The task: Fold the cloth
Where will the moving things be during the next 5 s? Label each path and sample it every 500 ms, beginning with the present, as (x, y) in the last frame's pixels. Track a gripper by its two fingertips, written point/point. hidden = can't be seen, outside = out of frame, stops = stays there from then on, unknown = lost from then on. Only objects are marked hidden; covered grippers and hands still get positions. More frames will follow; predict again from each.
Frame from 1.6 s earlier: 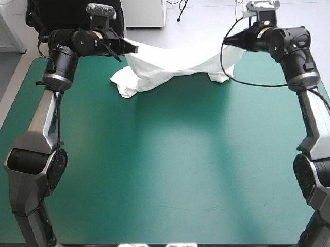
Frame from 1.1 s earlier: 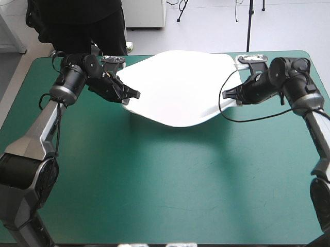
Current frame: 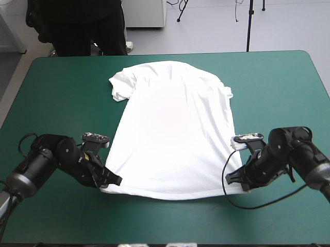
white T-shirt: (173, 135) (174, 140) (175, 146) (175, 146) (175, 146) (175, 146) (175, 146) (175, 146) (175, 145) (175, 140) (174, 106)
left gripper: (106, 186)/(104, 188) (107, 197)/(103, 198) (108, 205)/(102, 208) (107, 167)/(99, 187) (99, 181)/(92, 202) (104, 195)/(97, 211) (106, 199)/(101, 211) (108, 204)/(105, 210) (112, 205)/(109, 207) (125, 180)/(123, 182) (95, 95)/(94, 99)
right gripper: (245, 188)/(246, 190) (245, 199)/(249, 200) (246, 207)/(252, 209) (254, 154)/(260, 174) (257, 177)/(263, 198) (255, 183)/(262, 203) (254, 192)/(258, 206) (252, 200)/(255, 208) (249, 206)/(251, 208) (234, 186)/(235, 188) (262, 95)/(263, 99)

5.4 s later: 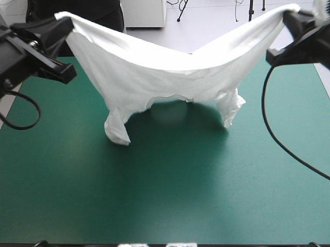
white T-shirt: (172, 75) (174, 103) (175, 99) (177, 89) (178, 79) (179, 99) (176, 125) (175, 141) (176, 143) stops
left gripper: (69, 20)/(68, 25) outside outside outside (127, 76)/(125, 78) (117, 136)/(115, 138) (105, 185)/(103, 187) (102, 197)/(100, 200) (104, 165)/(102, 174) (106, 133)/(104, 148) (118, 110)/(116, 126)
right gripper: (287, 13)/(287, 19) outside outside outside (240, 86)/(241, 89) (250, 135)/(251, 138) (252, 181)/(253, 183) (253, 205)/(254, 209) (253, 175)/(255, 184) (253, 144)/(256, 160) (248, 118)/(250, 136)

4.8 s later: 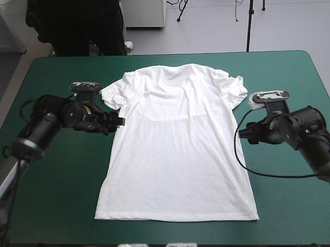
white T-shirt: (176, 146) (176, 146) (176, 146) (176, 146) (176, 146) (176, 142) (175, 128) (174, 113) (176, 116) (172, 89) (179, 55)
left gripper: (114, 113)/(112, 131) (122, 107)/(120, 120) (125, 117)/(124, 129) (121, 124)/(119, 127) (120, 125)/(119, 127) (119, 114)/(117, 117) (105, 98)/(104, 101) (89, 81)/(88, 85) (81, 68)/(81, 73) (99, 34)/(98, 38) (113, 19)/(112, 22)
right gripper: (251, 125)/(253, 143) (243, 110)/(246, 128) (236, 110)/(239, 126) (226, 110)/(229, 124) (227, 122)/(229, 126) (229, 113)/(231, 116) (242, 91)/(243, 94) (257, 67)/(258, 71) (266, 64)/(266, 69) (249, 40)/(249, 44) (244, 27)/(245, 30)

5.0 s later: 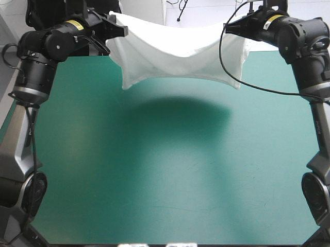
white T-shirt: (179, 51) (180, 80) (180, 109) (182, 139) (184, 151) (184, 152) (184, 152) (184, 152) (182, 151) stops
left gripper: (114, 17)/(113, 21) (119, 69)/(118, 72) (125, 120)/(123, 122) (117, 165)/(115, 167) (118, 174)/(115, 183) (117, 150)/(114, 169) (110, 117)/(104, 139) (108, 111)/(103, 134) (108, 111)/(103, 134) (107, 110)/(102, 133) (105, 110)/(100, 132)
right gripper: (244, 26)/(244, 29) (241, 72)/(242, 74) (237, 117)/(239, 119) (245, 169)/(247, 171) (247, 174)/(250, 183) (247, 152)/(251, 168) (254, 143)/(256, 157) (253, 154)/(255, 159) (246, 137)/(248, 139) (228, 144)/(230, 146) (230, 136)/(233, 144)

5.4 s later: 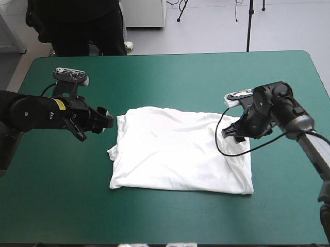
white T-shirt: (181, 151) (181, 151) (181, 151) (181, 151) (181, 150) (181, 149) (181, 148) (182, 140) (184, 125) stops
left gripper: (103, 109)/(98, 131) (102, 142)/(98, 162) (112, 161)/(109, 179) (119, 167)/(117, 181) (121, 167)/(119, 177) (120, 166)/(119, 173) (120, 165)/(119, 168) (117, 148)/(116, 151) (118, 111)/(117, 113) (123, 101)/(122, 104) (128, 104)/(127, 113)
right gripper: (234, 127)/(239, 141) (257, 123)/(262, 143) (265, 120)/(268, 142) (256, 138)/(260, 158) (251, 154)/(255, 169) (249, 163)/(251, 172) (246, 172)/(248, 176) (249, 154)/(250, 157) (244, 118)/(245, 121) (242, 108)/(242, 111) (235, 112)/(236, 121)

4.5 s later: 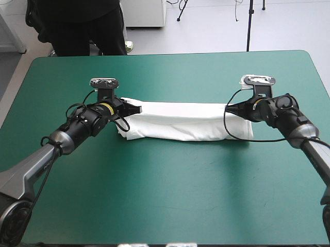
white T-shirt: (185, 120) (184, 123) (183, 125) (183, 125) (183, 125) (183, 126) (183, 126) (182, 125) (182, 121) (181, 119) (172, 118)
left gripper: (122, 100)/(121, 103) (127, 104)/(126, 112) (133, 107)/(131, 121) (138, 106)/(134, 120) (150, 110)/(146, 120) (173, 122)/(171, 124) (174, 125)/(172, 127) (175, 125)/(173, 127) (178, 128)/(176, 130) (176, 123)/(174, 125) (150, 87)/(148, 90)
right gripper: (242, 108)/(243, 110) (236, 111)/(237, 120) (230, 115)/(231, 129) (254, 107)/(254, 124) (266, 103)/(265, 120) (252, 109)/(251, 121) (244, 117)/(240, 130) (240, 116)/(237, 127) (235, 109)/(235, 112) (232, 101)/(232, 104) (208, 95)/(208, 99)

